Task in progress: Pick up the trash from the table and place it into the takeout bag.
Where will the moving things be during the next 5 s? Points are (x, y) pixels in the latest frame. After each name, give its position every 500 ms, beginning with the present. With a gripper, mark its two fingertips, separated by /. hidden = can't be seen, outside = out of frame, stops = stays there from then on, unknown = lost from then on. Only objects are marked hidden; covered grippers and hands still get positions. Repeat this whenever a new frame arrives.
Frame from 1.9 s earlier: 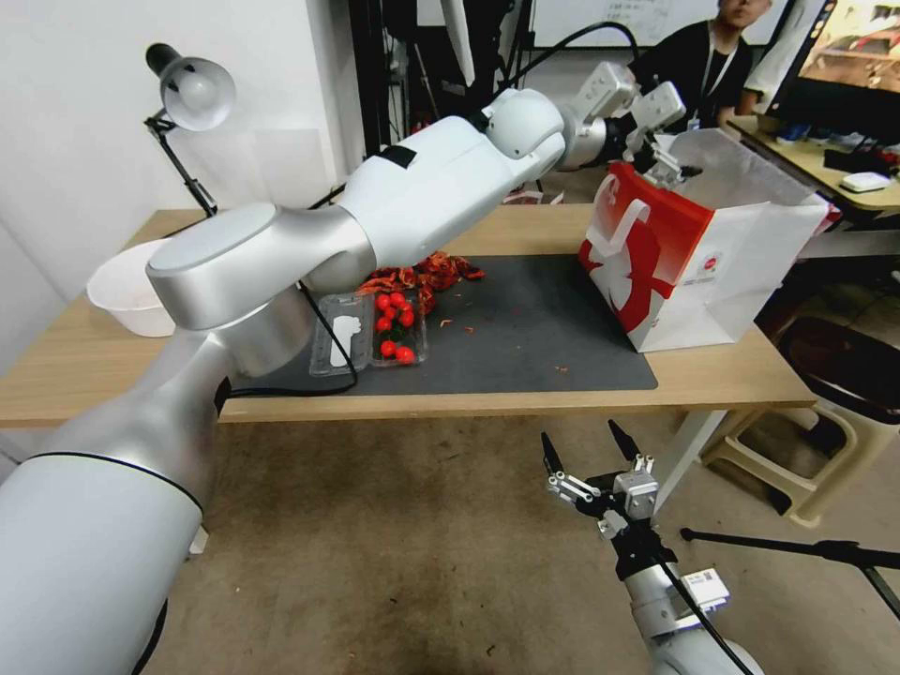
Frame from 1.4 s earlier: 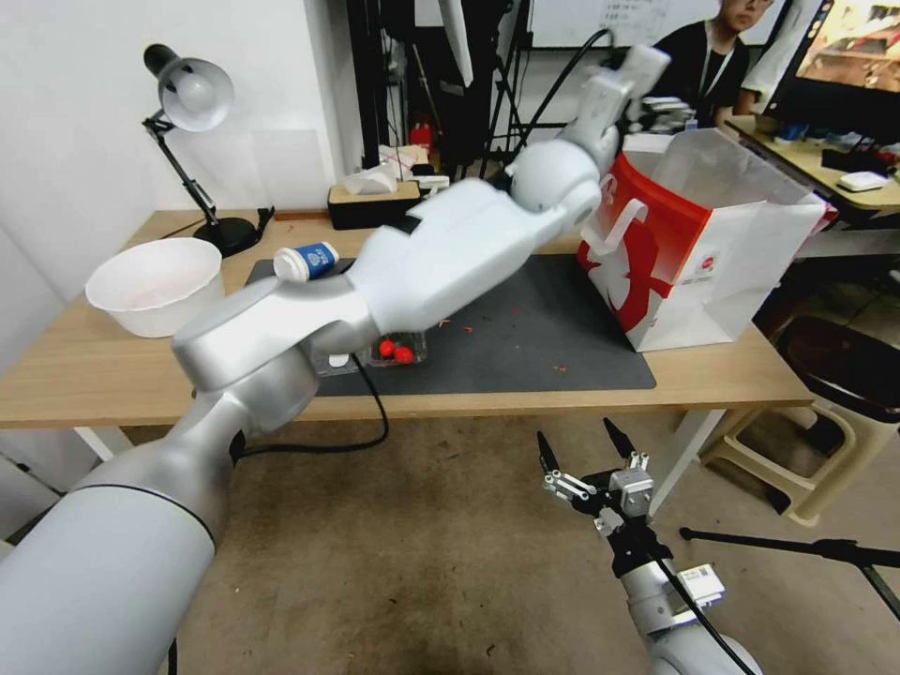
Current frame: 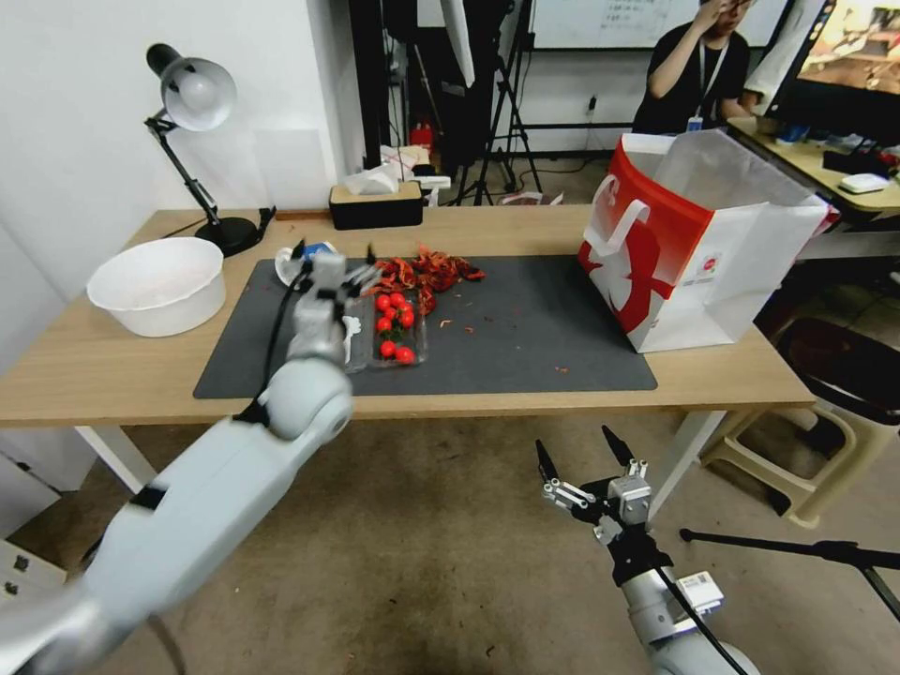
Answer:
robot's left gripper: (299, 248)/(363, 252) (244, 316)/(313, 316) (223, 351)/(293, 347) (228, 360)/(296, 355) (241, 293)/(304, 302) (264, 231)/(312, 250) (287, 214)/(328, 237) (278, 227)/(316, 249) (274, 249)/(310, 270) (278, 252)/(314, 273) (279, 260)/(313, 279)

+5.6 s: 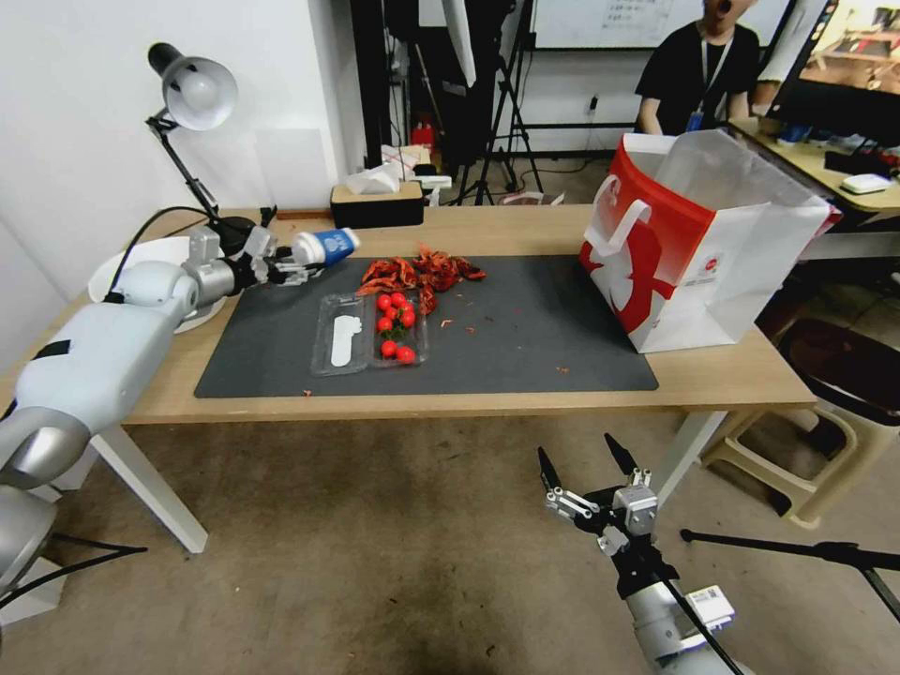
blue paper cup with white lid: (325, 248) (445, 200) (566, 153) (686, 105) (679, 115) (672, 124) (665, 134) (651, 150) hidden hidden hidden
robot's left gripper: (300, 249)/(323, 263) (414, 199)/(433, 219) (533, 139)/(553, 162) (650, 102)/(673, 131) (650, 108)/(662, 149) (646, 118)/(652, 161) (642, 109)/(648, 157) (644, 92)/(653, 159) (646, 93)/(656, 160) (641, 102)/(665, 164) (466, 95)/(525, 120)
robot's right gripper: (605, 436)/(541, 450) (608, 436)/(544, 449) (612, 439)/(547, 451) (619, 444)/(552, 455) (624, 447)/(557, 457) (623, 447)/(557, 457) (622, 446)/(556, 456) (620, 445)/(553, 456) (618, 445)/(552, 456) (615, 446)/(549, 457) (610, 447)/(545, 458)

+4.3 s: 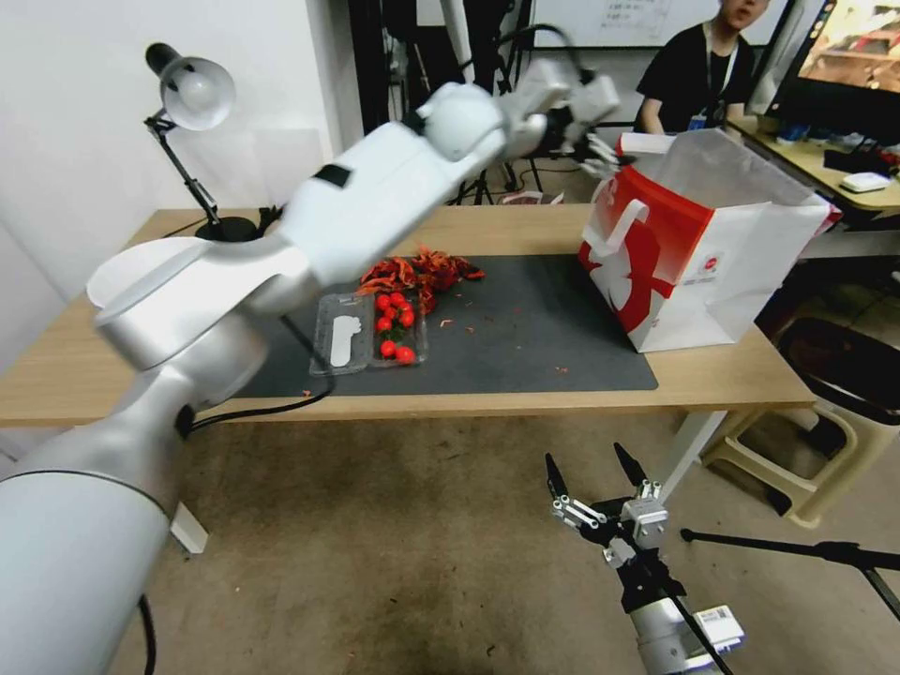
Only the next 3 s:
robot's left gripper: (656, 103)/(668, 169) (538, 79)/(584, 125) (353, 161)/(415, 173) (270, 250)/(336, 259) (238, 317)/(306, 318) (211, 374)/(281, 369) (224, 439)/(294, 431)
robot's right gripper: (616, 445)/(551, 456) (614, 446)/(548, 457) (608, 449)/(543, 460) (609, 447)/(543, 458) (616, 444)/(549, 454) (624, 434)/(556, 442) (630, 421)/(562, 425)

